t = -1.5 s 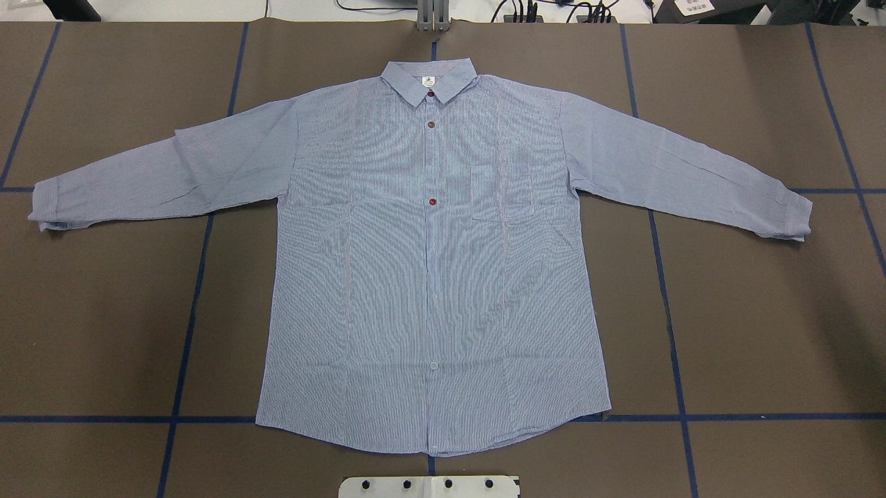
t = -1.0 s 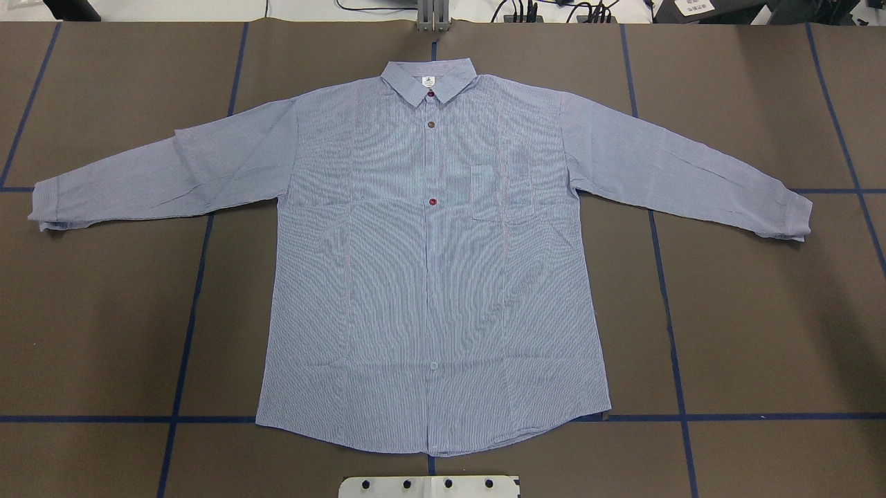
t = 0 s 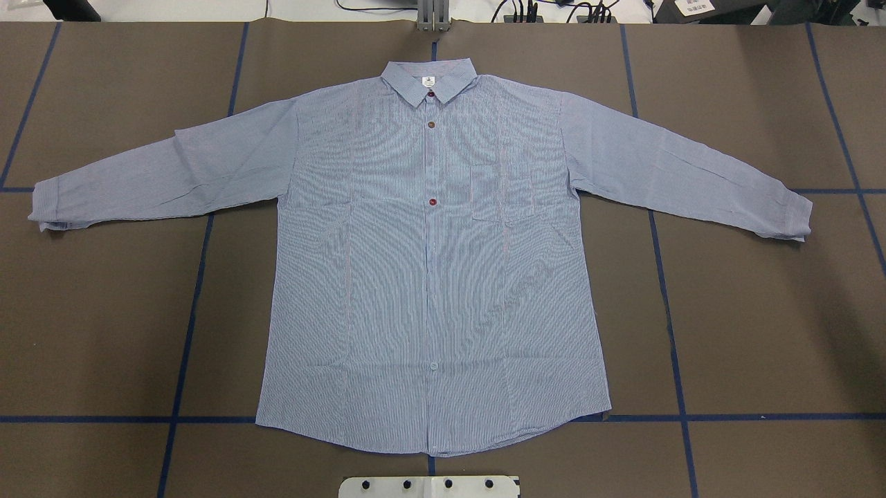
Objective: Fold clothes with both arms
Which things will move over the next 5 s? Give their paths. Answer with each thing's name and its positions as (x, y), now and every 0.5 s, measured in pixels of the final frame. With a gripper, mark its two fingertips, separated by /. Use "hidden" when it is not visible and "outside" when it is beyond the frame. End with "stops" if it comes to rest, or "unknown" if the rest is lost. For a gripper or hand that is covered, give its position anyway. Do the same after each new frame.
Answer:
light blue striped shirt: (426, 250) (426, 250) (426, 250) (426, 250) (426, 250) (426, 250) (425, 250) (420, 251) (413, 253) (404, 254) (400, 256)
robot's right gripper: outside (853, 198)/outside (787, 208)/(830, 226) (781, 215)/(819, 237) (782, 220)/(812, 238) (783, 224)/(805, 238) (788, 230)/(788, 231) (747, 174)/(747, 175) (618, 118)/(619, 119) (481, 108)/(481, 108) (401, 103)/(401, 103)

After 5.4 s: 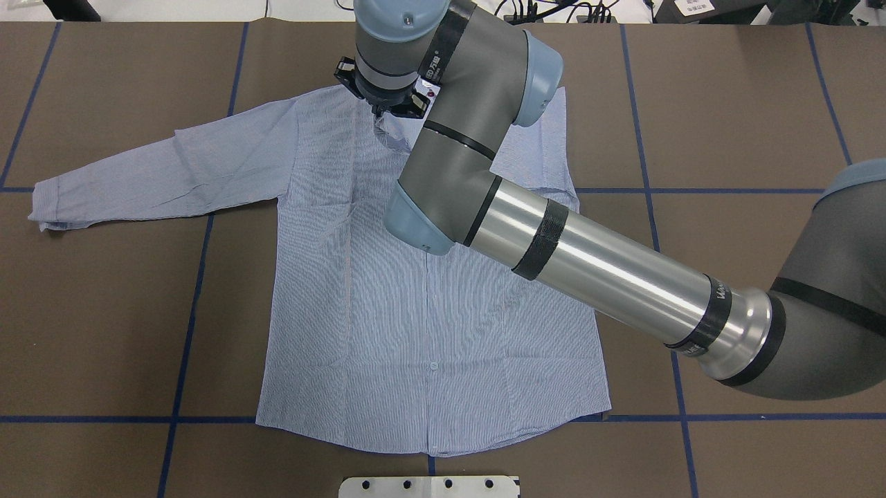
robot's left gripper: outside outside outside outside outside/(25, 153) (14, 181)/(52, 183) (7, 204)/(39, 205) (14, 204)/(40, 206) (22, 209)/(47, 210) (27, 212)/(48, 213) (33, 214)/(45, 215)
robot's right gripper: (379, 109)/(380, 110) (379, 111)/(381, 112) (343, 95)/(377, 113) (343, 89)/(394, 118) (385, 93)/(433, 121) (412, 103)/(462, 131) (421, 109)/(470, 136) (423, 111)/(472, 138) stops

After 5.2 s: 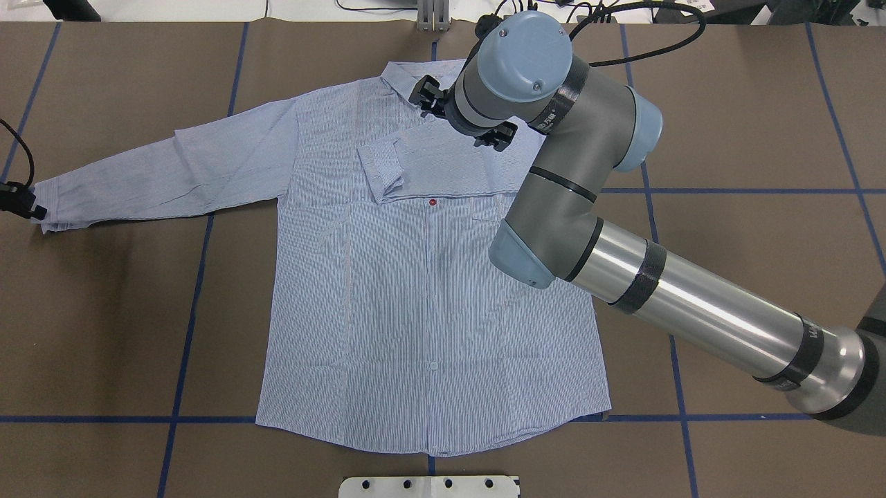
robot's left gripper: (35, 215)/(44, 216) (41, 214)/(41, 214) (42, 210)/(50, 211) (38, 215)/(52, 214) (27, 223)/(42, 221) (28, 223)/(43, 220) (31, 221)/(46, 218) (31, 222)/(46, 219) (37, 221)/(42, 220) (44, 214)/(44, 214) (91, 155)/(91, 155)
robot's right gripper: (427, 113)/(475, 140) (428, 116)/(476, 143) (429, 118)/(477, 145) (429, 120)/(477, 147) (426, 125)/(475, 151) (426, 125)/(474, 152) (426, 125)/(474, 152) (425, 126)/(473, 153) (426, 128)/(474, 154) (428, 129)/(476, 155) (465, 139)/(514, 163)

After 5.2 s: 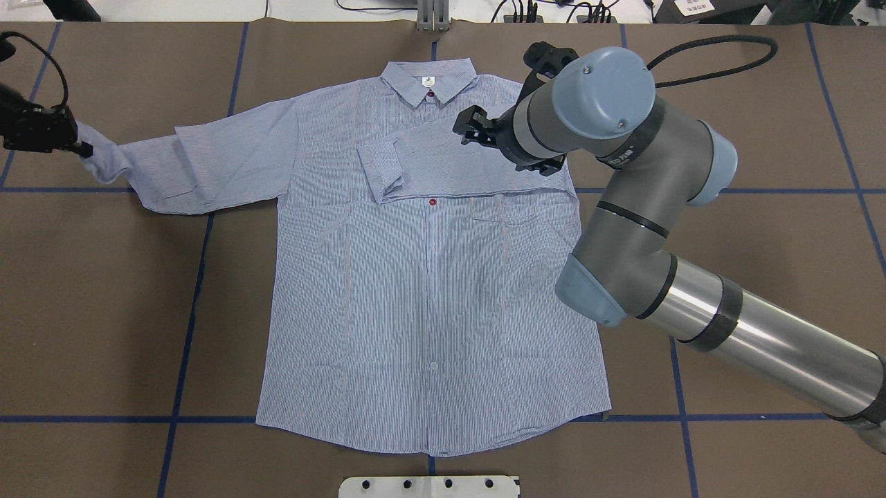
light blue striped shirt: (406, 256) (414, 258) (423, 261) (432, 265) stops
robot's left gripper: (127, 123)/(127, 122) (233, 110)/(234, 110) (345, 112)/(345, 112) (440, 122)/(440, 122) (487, 147)/(487, 146) (503, 167)/(503, 166) (514, 179)/(514, 179) (517, 173)/(528, 165) (508, 175)/(542, 148) (431, 189)/(466, 168) (381, 184)/(415, 169)
robot's right gripper: (490, 134)/(539, 158) (562, 115)/(611, 135) (650, 113)/(701, 128) (690, 116)/(741, 130) (698, 116)/(749, 130) (699, 117)/(750, 131) (699, 118)/(750, 132) (699, 119)/(750, 133) (679, 129)/(729, 148) (612, 196)/(660, 220) (574, 295)/(617, 329)

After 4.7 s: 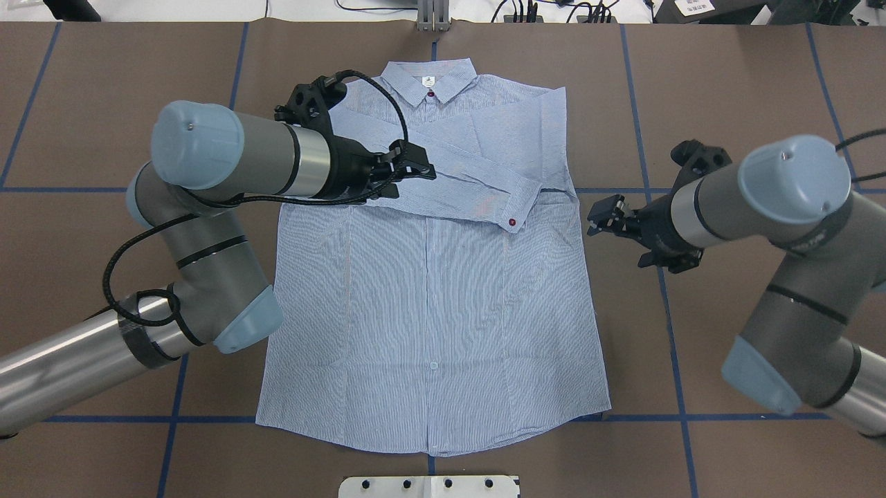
robot's left gripper: (401, 190)/(435, 173) (379, 182)/(414, 167) (379, 181)/(413, 165) (378, 179)/(413, 164) (376, 180)/(410, 164) (375, 180)/(409, 165) (372, 180)/(406, 165) (367, 183)/(401, 168) (337, 203)/(370, 187) (258, 299)/(290, 287) (232, 368)/(266, 355)
robot's right gripper: (593, 231)/(640, 259) (567, 333)/(608, 367) (584, 370)/(624, 406) (586, 375)/(622, 411) (586, 379)/(621, 414) (587, 384)/(619, 416) (588, 387)/(616, 415) (599, 399)/(601, 402) (598, 403)/(599, 404) (598, 414)/(599, 415) (599, 416)/(600, 417)

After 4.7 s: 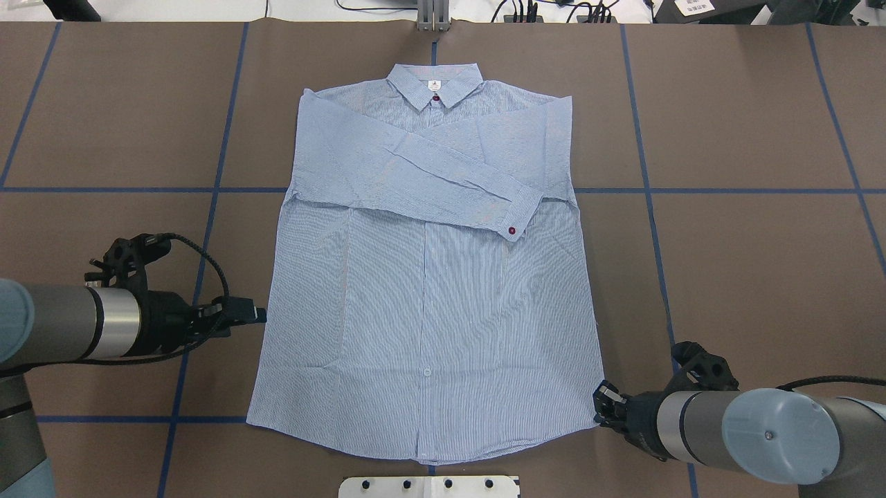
robot's left gripper: (234, 329)/(267, 317) (240, 389)/(275, 375) (248, 410)/(284, 396) (245, 418)/(281, 404) (244, 421)/(278, 407) (249, 422)/(276, 411) (243, 425)/(272, 412) (238, 426)/(266, 414) (240, 428)/(268, 416) (243, 427)/(266, 417) (256, 422)/(257, 421)

